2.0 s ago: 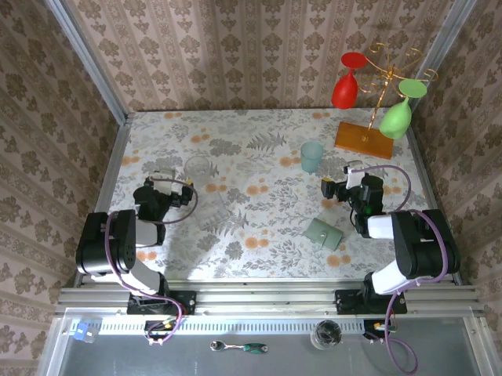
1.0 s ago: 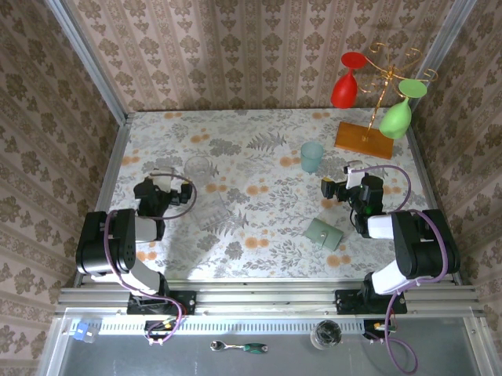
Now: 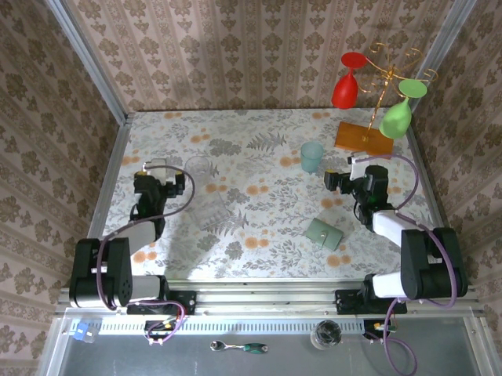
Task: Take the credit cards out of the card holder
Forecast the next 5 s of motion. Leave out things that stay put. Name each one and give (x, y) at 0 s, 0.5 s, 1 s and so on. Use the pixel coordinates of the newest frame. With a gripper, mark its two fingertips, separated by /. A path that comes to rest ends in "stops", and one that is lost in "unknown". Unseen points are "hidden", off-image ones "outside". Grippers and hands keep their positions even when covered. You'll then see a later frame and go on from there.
clear plastic tray: (210, 211) (210, 211) (210, 211) (210, 211) (210, 211) (210, 211) (228, 194) (246, 177) (258, 167) stops
robot's left gripper: (148, 171)/(177, 171) (162, 179)/(190, 177) (171, 210)/(191, 200) (179, 212)/(188, 205) (185, 209)/(190, 205) (190, 210)/(193, 209) (197, 203)/(198, 203) (227, 172)/(227, 172) (243, 160)/(243, 160) (245, 160)/(245, 160) (245, 158)/(248, 158)

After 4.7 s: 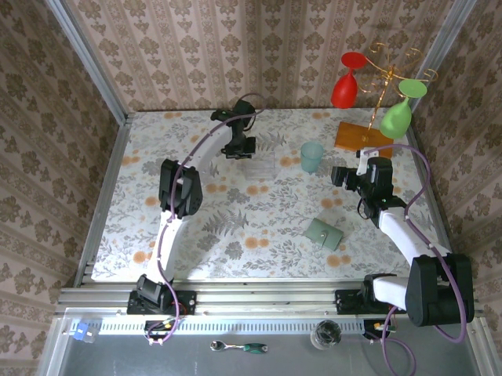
green card holder: (324, 234) (324, 234) (324, 234) (324, 234) (324, 234) (323, 233) (320, 230) (318, 228) (316, 226) stops
robot's left gripper: (246, 158)/(246, 158) (245, 158)/(248, 158) (242, 156)/(248, 155) (215, 158)/(224, 158) (176, 171)/(185, 169) stops
robot's right gripper: (338, 168)/(364, 169) (338, 170)/(364, 172) (330, 177)/(354, 181) (304, 209)/(325, 215) (291, 235)/(314, 243) (294, 246)/(320, 254) (306, 239)/(332, 250) (307, 218)/(332, 230) (304, 214)/(328, 224) (303, 220)/(327, 229) (302, 221)/(323, 227)

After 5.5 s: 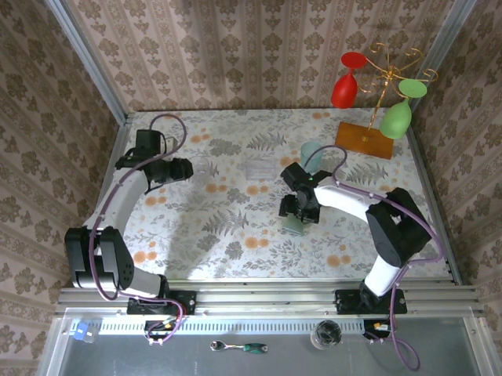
green card holder: (294, 219) (267, 215) (266, 218) (264, 220) (264, 220) (264, 220) (264, 220) (264, 220) (264, 220) (261, 219) (253, 218)
robot's left gripper: (178, 174)/(190, 171) (196, 193)/(208, 190) (215, 218)/(227, 215) (221, 221)/(235, 218) (228, 219)/(240, 216) (227, 217)/(238, 214) (224, 217)/(235, 214) (224, 217)/(235, 214) (228, 217)/(238, 215) (244, 211)/(247, 210) (246, 208)/(246, 208)
robot's right gripper: (286, 215)/(306, 219) (257, 213)/(278, 214) (254, 218)/(274, 217) (256, 220)/(278, 219) (262, 218)/(276, 218) (263, 216)/(272, 215) (263, 217)/(271, 216) (264, 218)/(271, 217) (267, 218)/(269, 217) (268, 217)/(268, 217) (256, 214)/(256, 214)

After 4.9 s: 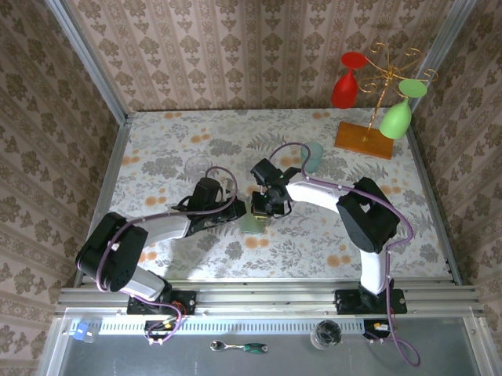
robot's left gripper: (247, 209)/(247, 209) (246, 215)/(246, 215) (247, 216)/(247, 216) (247, 216)/(247, 216) (248, 216)/(248, 216) (245, 215)/(245, 215) (243, 218)/(244, 218) (239, 208)/(239, 207) (234, 206)/(234, 206) (234, 211)/(234, 211) (238, 211)/(238, 211)
robot's right gripper: (257, 215)/(257, 215) (253, 214)/(253, 214) (255, 214)/(255, 214) (258, 213)/(258, 213) (278, 217)/(278, 217) (261, 216)/(267, 216) (259, 220)/(263, 216) (255, 221)/(256, 210) (255, 222)/(255, 211) (255, 217)/(255, 207) (254, 215)/(254, 211)

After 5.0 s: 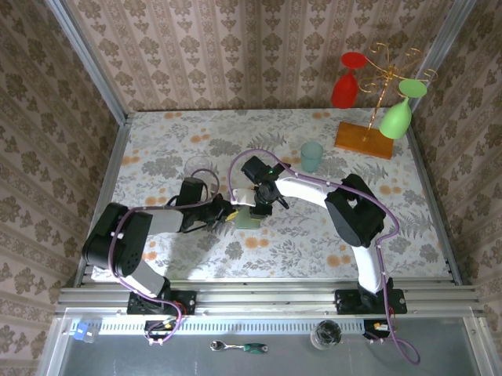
green card holder: (248, 214) (248, 214) (248, 214) (248, 214) (248, 214) (247, 216) (243, 228) (239, 240) (243, 231) (249, 223) (255, 222)
robot's left gripper: (237, 211)/(237, 211) (241, 214)/(241, 214) (241, 215)/(241, 215) (241, 215)/(241, 215) (241, 215)/(241, 215) (240, 215)/(240, 215) (240, 216)/(240, 216) (240, 216)/(240, 216) (233, 218)/(233, 218) (233, 225)/(233, 224) (246, 233)/(246, 232)
robot's right gripper: (254, 215)/(254, 211) (253, 213)/(253, 213) (252, 219)/(252, 210) (251, 220)/(250, 209) (251, 214)/(251, 212) (251, 215)/(251, 215) (249, 223)/(249, 223) (241, 244)/(241, 244) (246, 234)/(246, 234) (253, 226)/(252, 214) (256, 215)/(264, 208)

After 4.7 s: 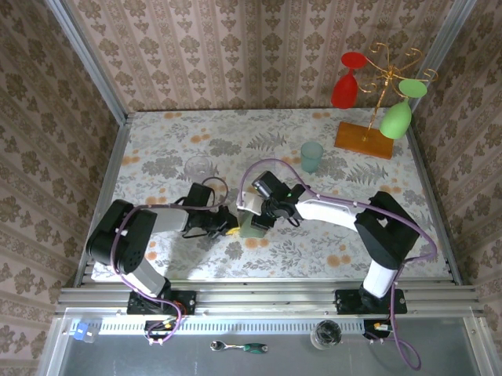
robot's right gripper: (253, 222)/(256, 210) (260, 216)/(270, 214) (256, 219)/(266, 214) (258, 223)/(268, 217) (258, 221)/(263, 218) (253, 219)/(253, 219) (254, 219)/(254, 219) (257, 217)/(257, 217) (269, 214)/(269, 214) (268, 213)/(273, 211) (264, 218)/(270, 217)

